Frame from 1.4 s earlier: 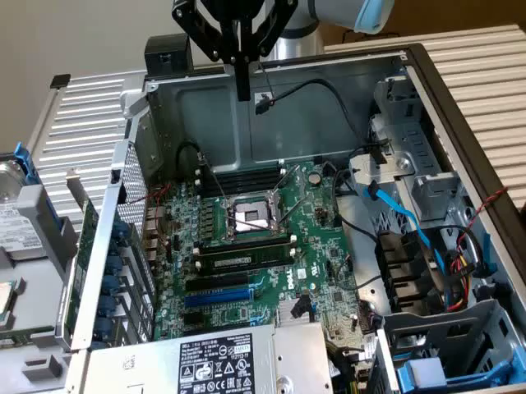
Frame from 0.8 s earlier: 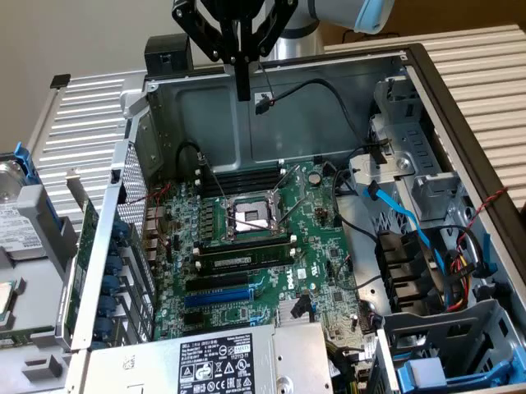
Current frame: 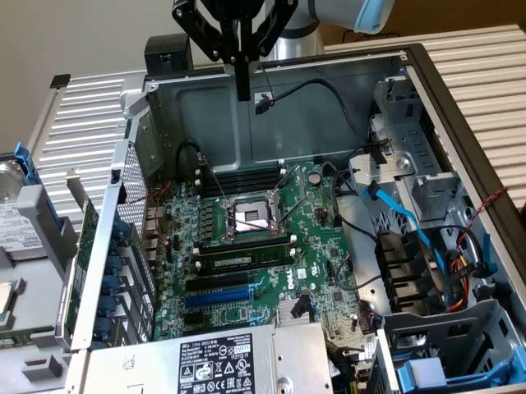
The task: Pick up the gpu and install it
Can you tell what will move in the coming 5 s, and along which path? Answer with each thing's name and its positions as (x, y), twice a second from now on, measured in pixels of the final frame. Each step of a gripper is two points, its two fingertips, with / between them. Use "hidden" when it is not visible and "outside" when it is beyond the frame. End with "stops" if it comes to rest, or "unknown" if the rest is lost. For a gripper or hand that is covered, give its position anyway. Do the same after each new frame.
black two-finger gripper: (241, 100)/(247, 100) (226, 101)/(233, 101) (212, 103)/(218, 103) (197, 104)/(203, 104) (178, 106)/(185, 105) (162, 108)/(169, 107) (151, 110)/(158, 109) (142, 113)/(149, 112) (135, 116)/(141, 115) (123, 121)/(131, 120) (111, 129)/(119, 129)

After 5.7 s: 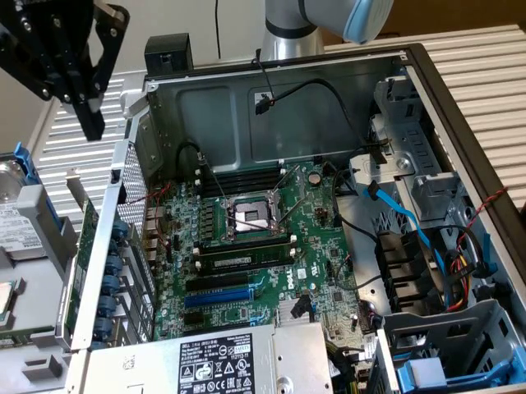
black two-finger gripper: (91, 140)/(99, 139) (71, 146)/(79, 145) (50, 151)/(58, 150) (31, 156)/(39, 154) (18, 160)/(26, 158) (14, 163)/(22, 161) (9, 166)/(17, 165) (7, 169)/(15, 168) (8, 172)/(16, 170) (9, 180)/(17, 178) (10, 196)/(19, 195)

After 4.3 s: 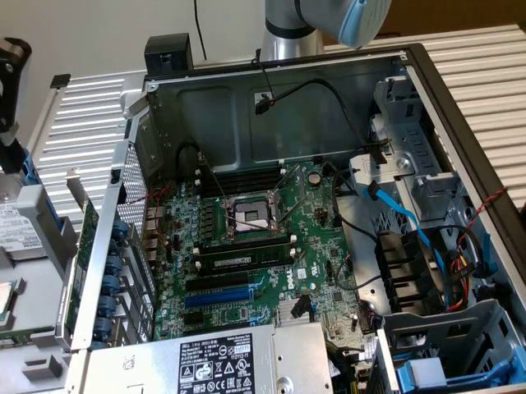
black two-finger gripper: (8, 173)/(16, 172) (10, 190)/(18, 188) (11, 206)/(19, 204) (13, 222)/(21, 221) (13, 237)/(25, 235) (13, 245)/(34, 242) (12, 252)/(44, 247) (10, 256)/(52, 247) (13, 255)/(55, 246) (14, 255)/(57, 245) (12, 261)/(55, 250)

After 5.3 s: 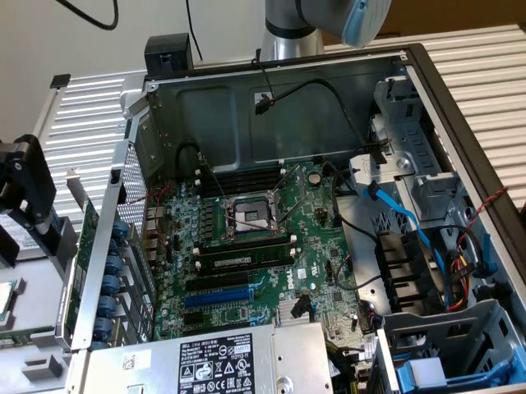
black two-finger gripper: (12, 265)/(53, 254) (14, 272)/(55, 264) (17, 277)/(57, 271) (19, 280)/(58, 275) (23, 283)/(62, 278) (29, 285)/(67, 281) (35, 287)/(71, 284) (37, 287)/(74, 284) (39, 283)/(75, 280) (39, 282)/(76, 279) (43, 286)/(78, 283)

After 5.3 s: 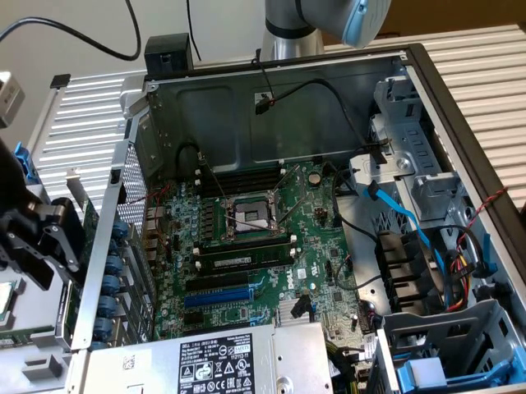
black two-finger gripper: (45, 289)/(80, 286) (49, 290)/(81, 286) (52, 288)/(82, 285) (52, 289)/(82, 286) (53, 291)/(83, 287) (54, 292)/(83, 288) (57, 292)/(84, 288) (59, 292)/(85, 289) (61, 294)/(86, 290) stops

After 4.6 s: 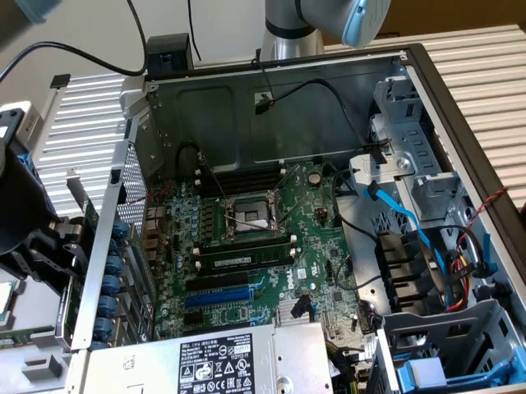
black two-finger gripper: (62, 295)/(86, 292) (63, 296)/(87, 293) (63, 296)/(87, 293) (64, 296)/(85, 293) (66, 295)/(81, 292) (67, 294)/(79, 292) (68, 292)/(77, 290) (65, 287)/(74, 285) (62, 280)/(71, 279) (59, 274)/(71, 272) (58, 270)/(73, 268)

